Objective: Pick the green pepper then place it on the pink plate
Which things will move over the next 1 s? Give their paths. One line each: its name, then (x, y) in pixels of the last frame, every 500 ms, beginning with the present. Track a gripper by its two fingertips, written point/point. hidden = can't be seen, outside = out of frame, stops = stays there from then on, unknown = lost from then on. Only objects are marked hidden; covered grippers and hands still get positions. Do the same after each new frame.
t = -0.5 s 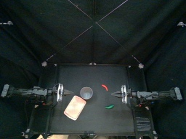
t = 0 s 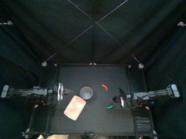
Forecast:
right gripper: (110, 101)/(110, 100) (111, 107)/(110, 103) (110, 110)/(110, 104)

